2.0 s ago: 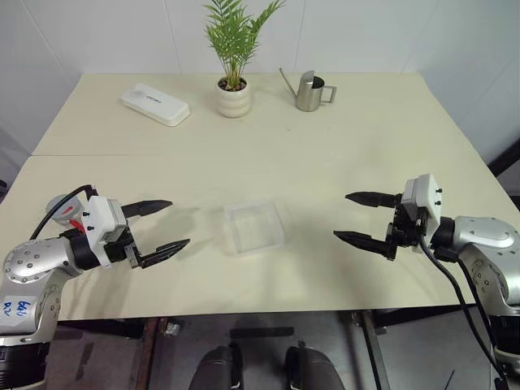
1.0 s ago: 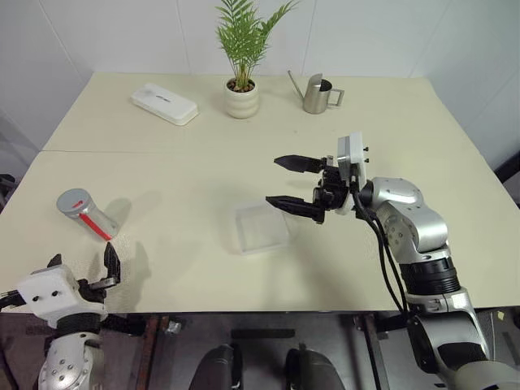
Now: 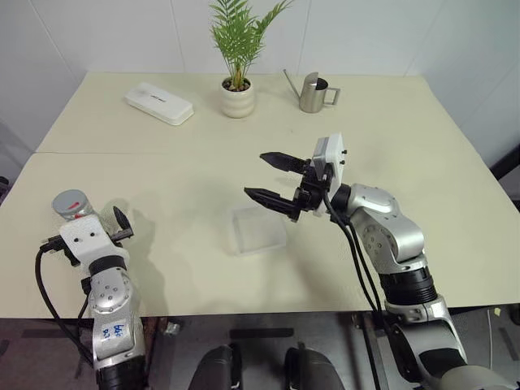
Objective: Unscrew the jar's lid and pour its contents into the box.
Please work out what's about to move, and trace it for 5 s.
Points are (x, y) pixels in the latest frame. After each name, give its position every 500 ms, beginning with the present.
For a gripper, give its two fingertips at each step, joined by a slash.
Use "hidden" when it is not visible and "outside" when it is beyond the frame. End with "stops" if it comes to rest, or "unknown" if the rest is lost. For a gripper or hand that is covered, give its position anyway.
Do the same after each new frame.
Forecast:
silver jar with red stripe: (86, 219) (84, 219) (106, 201) (206, 191) (233, 191) (237, 192) (243, 194) (246, 200) (245, 202) (246, 195) (247, 193)
gray lid with red arrow: (71, 203) (68, 204) (94, 183) (202, 171) (231, 171) (234, 171) (242, 174) (245, 179) (244, 180) (245, 173) (246, 170)
left gripper: (65, 223)/(114, 206) (63, 213)/(90, 199) (88, 193)/(115, 181) (206, 173)/(222, 187) (236, 172)/(249, 192) (239, 173)/(251, 194) (247, 176)/(258, 198) (253, 182)/(262, 204) (254, 184)/(262, 206) (254, 177)/(264, 198) (255, 174)/(266, 195)
right gripper: (259, 156)/(244, 189) (259, 154)/(243, 189) (264, 151)/(246, 184) (229, 134)/(210, 167) (222, 142)/(205, 173) (225, 153)/(213, 180) (232, 159)/(227, 189) (234, 151)/(235, 189) (236, 146)/(243, 192) (223, 143)/(219, 184) (242, 138)/(237, 177)

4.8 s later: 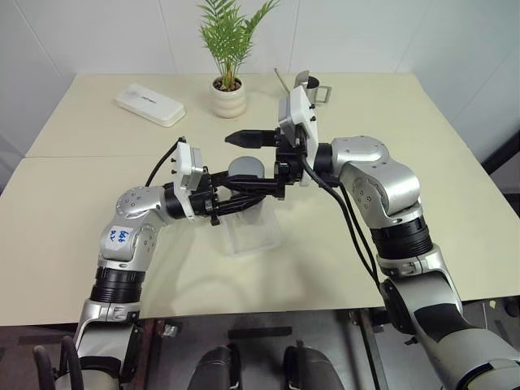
right gripper: (224, 140)/(220, 181) (268, 135)/(262, 170) (276, 133)/(271, 169) (239, 138)/(236, 179) (235, 140)/(230, 181) (272, 129)/(264, 166) (274, 123)/(264, 159) (231, 129)/(224, 172) (237, 136)/(232, 178) (243, 143)/(239, 183) (237, 149)/(234, 188)

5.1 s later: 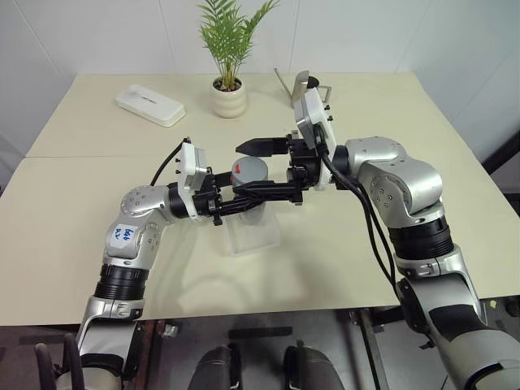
silver jar with red stripe: (250, 193) (250, 193) (245, 195) (245, 189) (239, 177) (230, 154) (244, 151) (260, 165) (233, 158) (159, 137) (140, 165)
gray lid with red arrow: (249, 171) (249, 170) (339, 151) (359, 202) (369, 223) (375, 225) (376, 225) hidden hidden (369, 223) (369, 223)
brown capsule: hidden hidden hidden hidden hidden hidden hidden (277, 216) (274, 234) stops
left gripper: (258, 175)/(269, 196) (258, 175)/(269, 196) (254, 178)/(264, 199) (254, 172)/(264, 193) (247, 161)/(257, 182) (238, 143)/(249, 157) (252, 154)/(264, 145) (272, 172)/(282, 174) (241, 160)/(254, 163) (148, 122)/(176, 128) (122, 150)/(157, 152)
right gripper: (235, 149)/(232, 189) (232, 153)/(229, 180) (328, 136)/(318, 152) (364, 174)/(343, 188) (369, 172)/(347, 196) (326, 194)/(315, 231) (327, 199)/(316, 233) (322, 198)/(310, 230) (319, 197)/(306, 230) (319, 200)/(307, 233) (318, 200)/(307, 234)

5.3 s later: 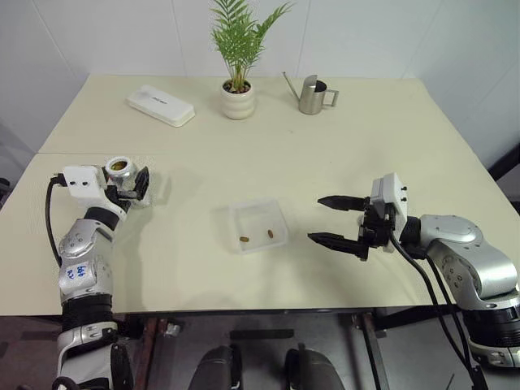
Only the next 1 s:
left gripper: (106, 167)/(146, 167) (131, 182)/(165, 198) (166, 196)/(185, 232)
right gripper: (317, 201)/(307, 235) (332, 193)/(322, 229) (352, 185)/(341, 222)

